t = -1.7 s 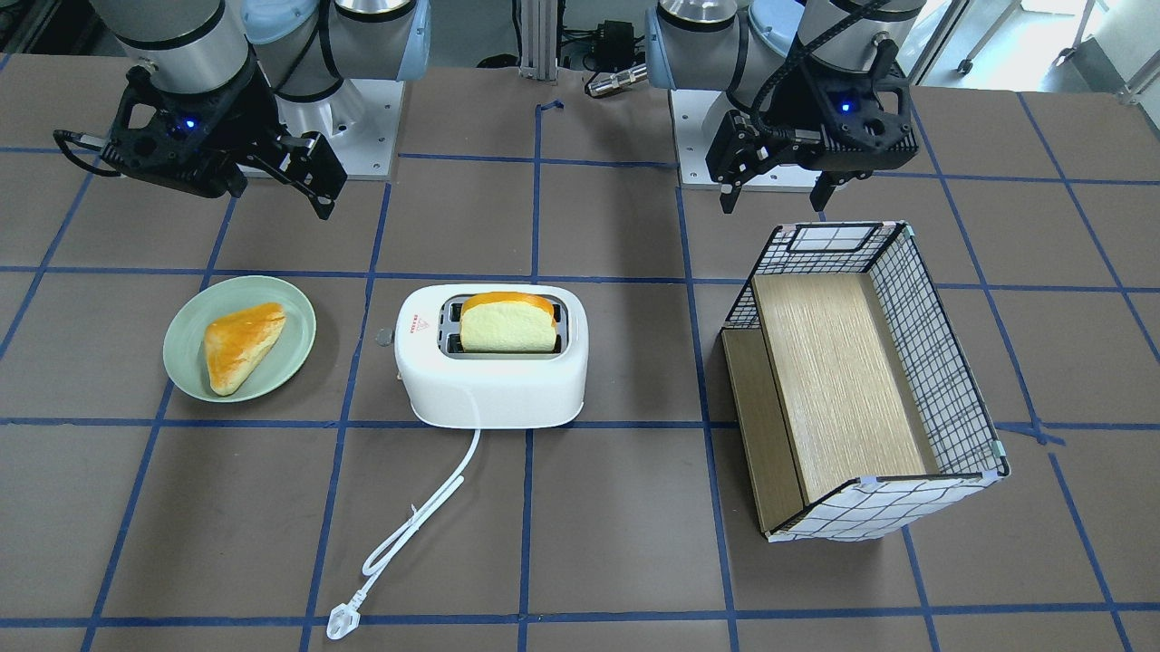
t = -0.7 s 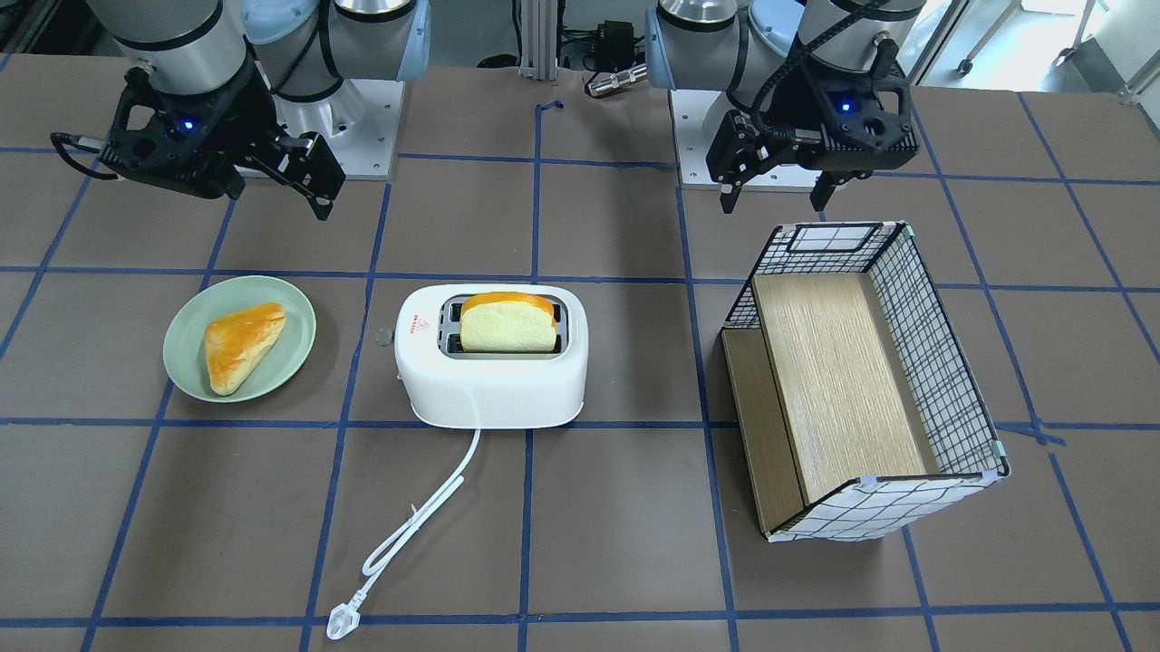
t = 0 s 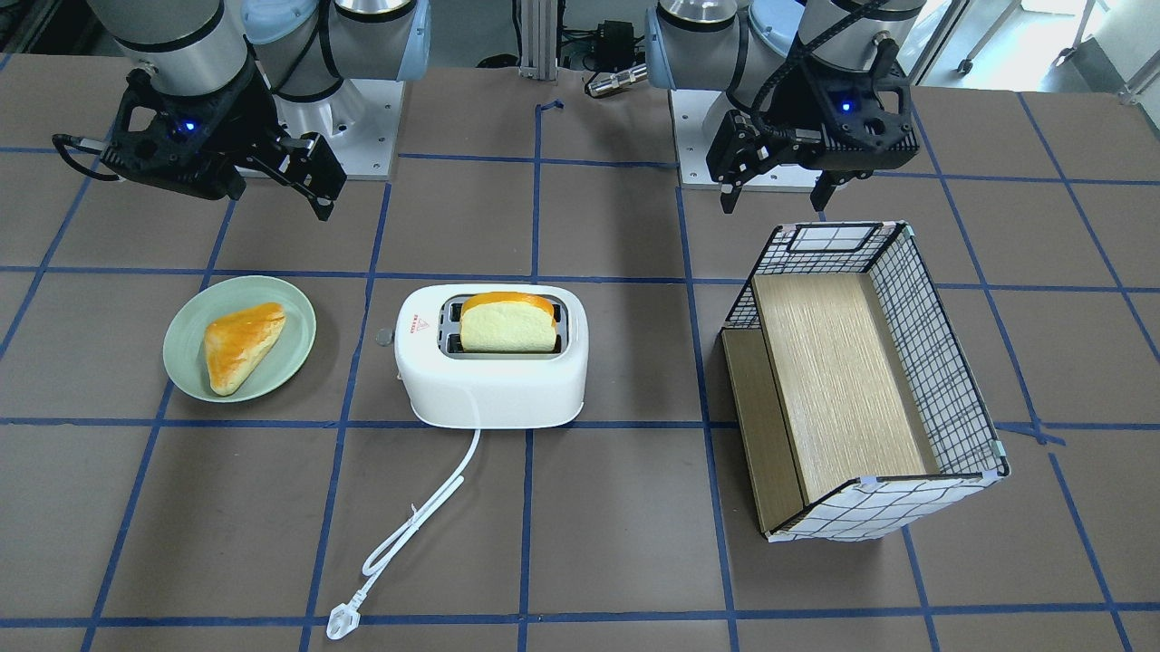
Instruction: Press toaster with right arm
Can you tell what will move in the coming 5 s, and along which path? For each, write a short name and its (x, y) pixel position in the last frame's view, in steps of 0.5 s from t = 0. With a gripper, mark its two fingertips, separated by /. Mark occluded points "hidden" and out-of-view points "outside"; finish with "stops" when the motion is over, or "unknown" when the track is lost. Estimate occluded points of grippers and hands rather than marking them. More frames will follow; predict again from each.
robot's right gripper: (325, 215)/(244, 195) (324, 215)/(243, 195) (324, 215)/(243, 195) (322, 217)/(241, 198) (320, 217)/(243, 200) (305, 219)/(265, 210) (285, 218)/(285, 218) (283, 238)/(282, 238) (276, 272)/(276, 272) (317, 306)/(317, 306) (352, 320)/(351, 320)

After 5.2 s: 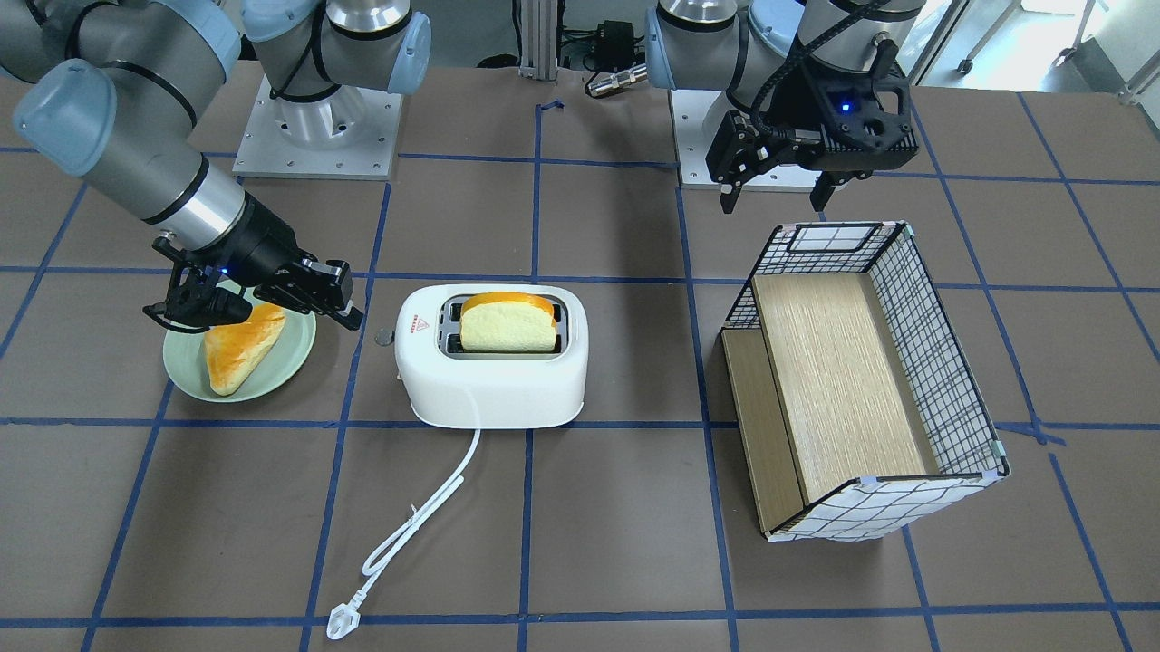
robot's right gripper: (358, 323)/(358, 323) (371, 327)/(371, 327) (379, 327)/(379, 327) (382, 329)/(382, 329) (383, 333)/(383, 333) (384, 337)/(384, 337) (385, 341)/(385, 341) stops

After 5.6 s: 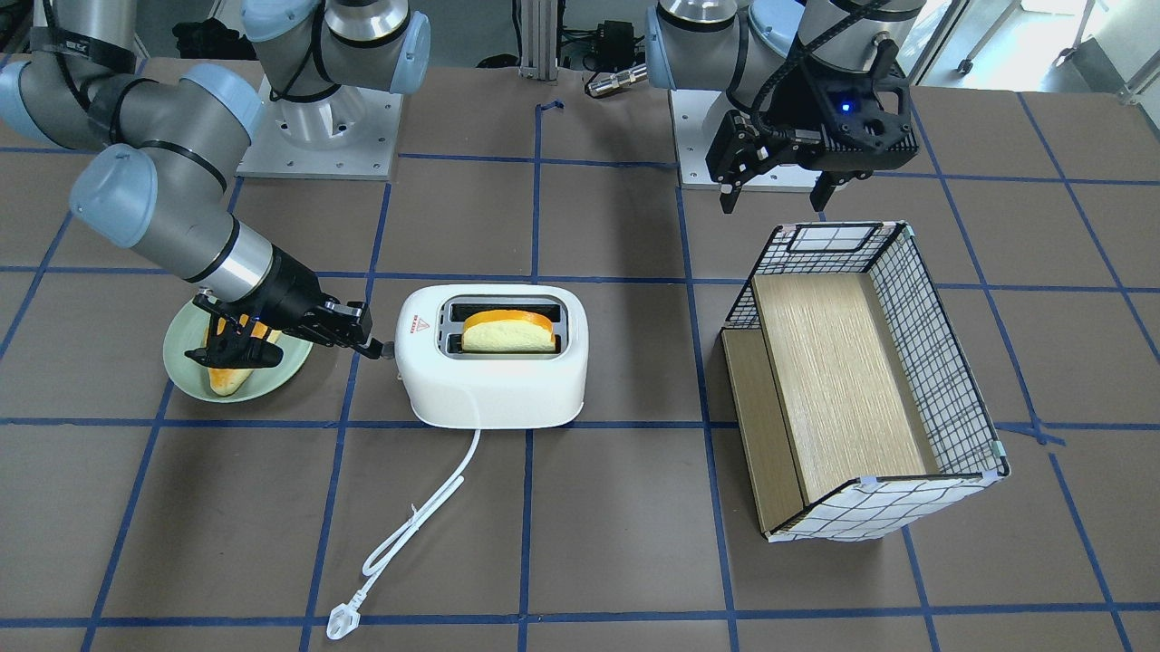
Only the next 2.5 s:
robot's right gripper: (377, 352)/(377, 352) (346, 342)/(319, 338) (310, 293)/(246, 279) (278, 248)/(206, 229) (298, 223)/(220, 205) (317, 214)/(239, 197)

